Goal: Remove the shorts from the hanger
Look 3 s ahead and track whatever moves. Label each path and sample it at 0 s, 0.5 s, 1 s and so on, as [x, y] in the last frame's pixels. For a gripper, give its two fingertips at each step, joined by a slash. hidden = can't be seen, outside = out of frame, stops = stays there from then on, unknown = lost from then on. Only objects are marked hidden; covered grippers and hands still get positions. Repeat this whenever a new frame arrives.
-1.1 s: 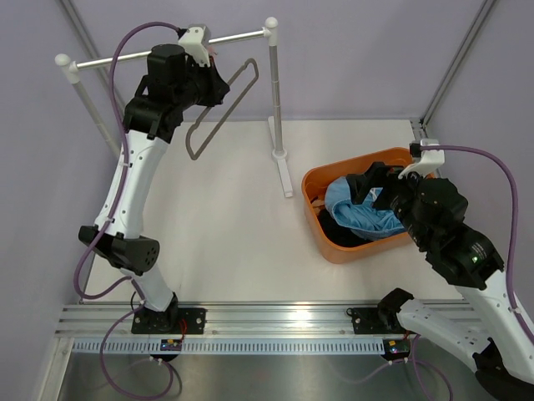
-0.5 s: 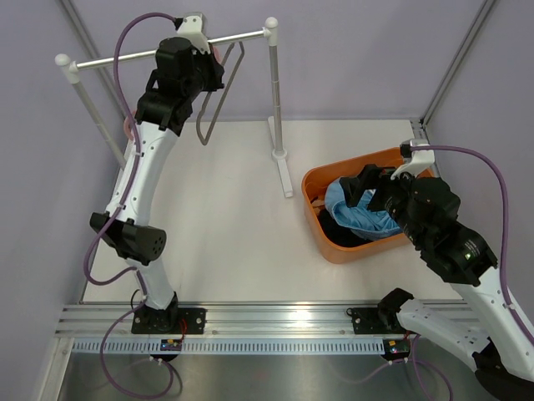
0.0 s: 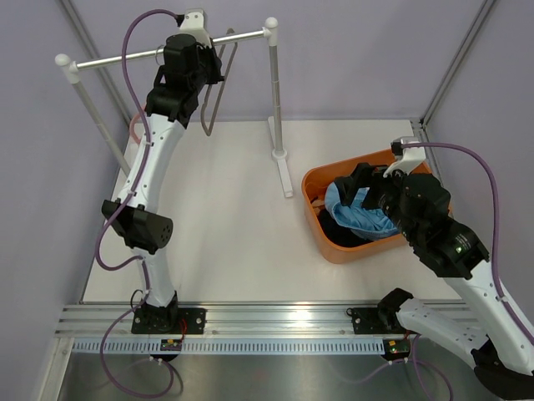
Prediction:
robot's left gripper: [218, 62]/[218, 62] [216, 65]/[216, 65] [215, 66]/[216, 66] [210, 69]/[215, 69] [196, 62]/[207, 61] [209, 80]/[224, 82] [226, 180]/[244, 191]
robot's right gripper: [337, 178]/[368, 176] [334, 180]/[365, 178] [333, 184]/[363, 181] [333, 184]/[364, 182] [332, 184]/[362, 182] [332, 185]/[362, 184] [342, 189]/[369, 189]

